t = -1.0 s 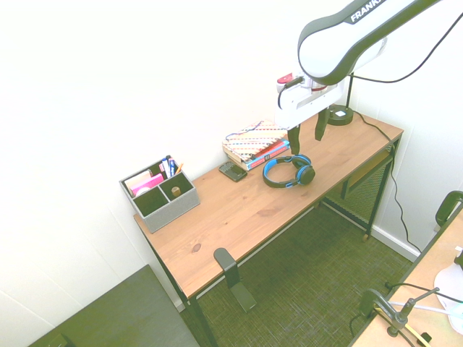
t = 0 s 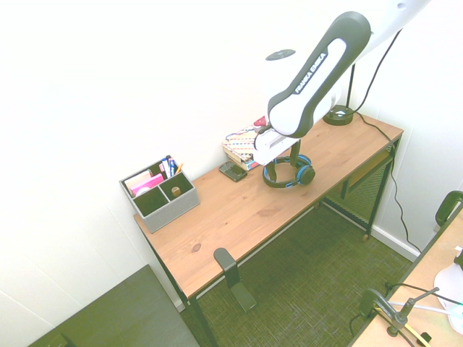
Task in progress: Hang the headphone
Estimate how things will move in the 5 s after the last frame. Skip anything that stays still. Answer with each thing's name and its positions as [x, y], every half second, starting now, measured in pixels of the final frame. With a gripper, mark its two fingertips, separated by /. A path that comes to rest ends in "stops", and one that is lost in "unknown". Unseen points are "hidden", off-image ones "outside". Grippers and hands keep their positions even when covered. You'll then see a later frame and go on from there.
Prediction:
black and blue headphones: [289, 171] [289, 171] [289, 171] [290, 171] [293, 170] [296, 173] [296, 181] [294, 207] [291, 262] [283, 287] [273, 300]
robot gripper: [273, 181]/[293, 166] [265, 191]/[283, 177] [260, 192]/[275, 180] [265, 186]/[273, 181] [270, 183]/[274, 180] [271, 186]/[275, 184] [267, 195]/[271, 192] [261, 226]/[265, 222] [259, 279]/[263, 275] [252, 303]/[256, 300] [243, 316]/[246, 313]

